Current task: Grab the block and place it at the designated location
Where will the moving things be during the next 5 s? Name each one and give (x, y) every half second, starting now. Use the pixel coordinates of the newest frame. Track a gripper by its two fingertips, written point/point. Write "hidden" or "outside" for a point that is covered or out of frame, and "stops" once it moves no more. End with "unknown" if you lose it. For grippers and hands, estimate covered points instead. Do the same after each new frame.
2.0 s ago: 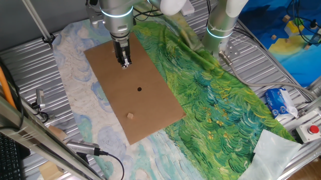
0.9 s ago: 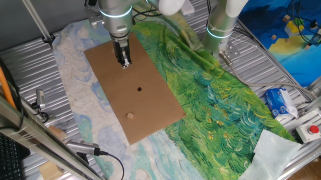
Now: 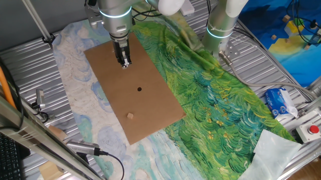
black two-finger gripper: (122, 66)/(131, 64) (122, 66)/(131, 64) (121, 68)/(130, 65) (119, 77)/(127, 75) (118, 80)/(126, 78) (114, 80)/(122, 78) (106, 78)/(114, 76) (98, 77)/(107, 74) (93, 75)/(102, 73) stops

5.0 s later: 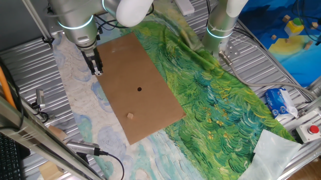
black two-finger gripper: (94, 75)/(102, 73) (94, 75)/(102, 72) (94, 74)/(102, 71) (96, 73)/(104, 70) (97, 73)/(105, 69) (95, 73)/(103, 69) (83, 81)/(93, 78) (77, 98)/(88, 95) (79, 110)/(91, 107) stops

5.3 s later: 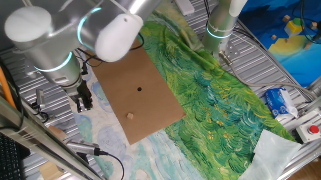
black two-finger gripper: (80, 112)/(91, 109) (81, 112)/(92, 109) (80, 112)/(92, 108) (79, 111)/(91, 108) (78, 111)/(91, 107) (81, 111)/(93, 107) (89, 110)/(100, 107) (103, 113)/(113, 110) (117, 112)/(127, 110) (127, 111)/(136, 108) (128, 114)/(137, 112)

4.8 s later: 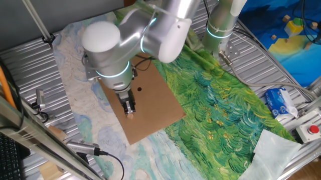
black two-finger gripper: (126, 114)/(135, 111) (130, 114)/(139, 112) (131, 116)/(140, 113) (132, 113)/(141, 111) (133, 111)/(141, 109) (130, 109)/(138, 107) (123, 111)/(132, 109) (122, 113)/(131, 111) (121, 114)/(131, 112) (121, 115)/(130, 113) (121, 117)/(129, 114)

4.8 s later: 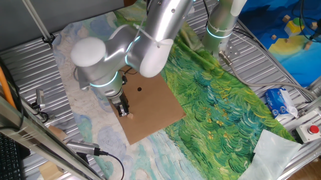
small wooden block: (130, 116) (130, 116) (130, 116) (130, 116) (130, 116) (130, 116) (130, 116) (130, 116) (136, 112) (139, 106) (141, 99)
black two-finger gripper: (120, 116)/(129, 114) (121, 118)/(129, 114) (123, 119)/(131, 116) (125, 120)/(132, 117) (126, 121)/(133, 118) (126, 122)/(133, 120) (127, 121)/(132, 119) (127, 120)/(133, 118) (133, 116)/(139, 114) (137, 109)/(142, 107) (139, 102)/(145, 100)

